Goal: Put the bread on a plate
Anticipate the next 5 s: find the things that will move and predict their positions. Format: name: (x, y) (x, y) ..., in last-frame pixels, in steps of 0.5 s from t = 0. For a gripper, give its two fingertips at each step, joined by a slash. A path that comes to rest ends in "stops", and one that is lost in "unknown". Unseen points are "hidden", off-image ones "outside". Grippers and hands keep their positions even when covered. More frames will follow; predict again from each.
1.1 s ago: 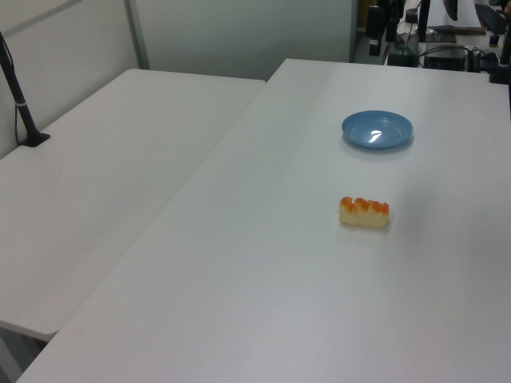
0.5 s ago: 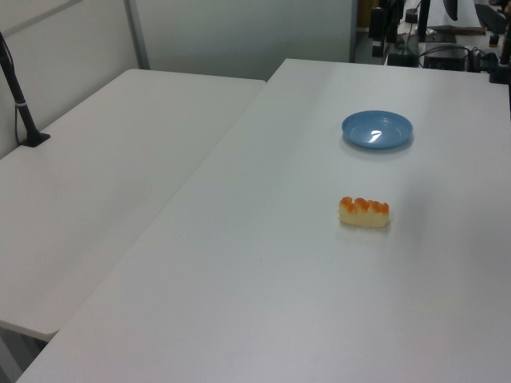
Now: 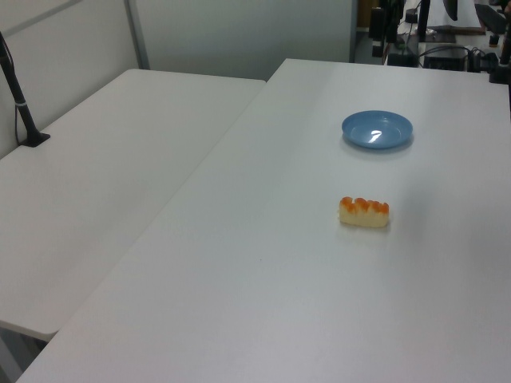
bread: (364, 212) (364, 212) (364, 212) (364, 212) (364, 212) (364, 212) (364, 214) (368, 185) (375, 111) (377, 97) (375, 115)
gripper: (390, 44)/(377, 58) (388, 48)/(376, 62) (379, 80)/(372, 97) (366, 140)/(360, 161) (363, 184)/(359, 209) (366, 205)/(364, 226) (366, 218)/(366, 224) (369, 190)/(369, 193) (377, 101)/(376, 103) (378, 98)/(377, 100) (374, 116)/(373, 118)

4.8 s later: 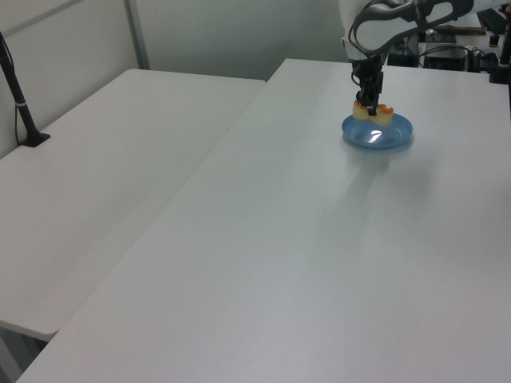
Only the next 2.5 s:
bread: (373, 113) (380, 120) stops
gripper: (374, 114)/(373, 116) (377, 112)/(370, 123) (377, 97)/(363, 114) (378, 49)/(361, 65) (378, 50)/(363, 66) (377, 54)/(362, 71)

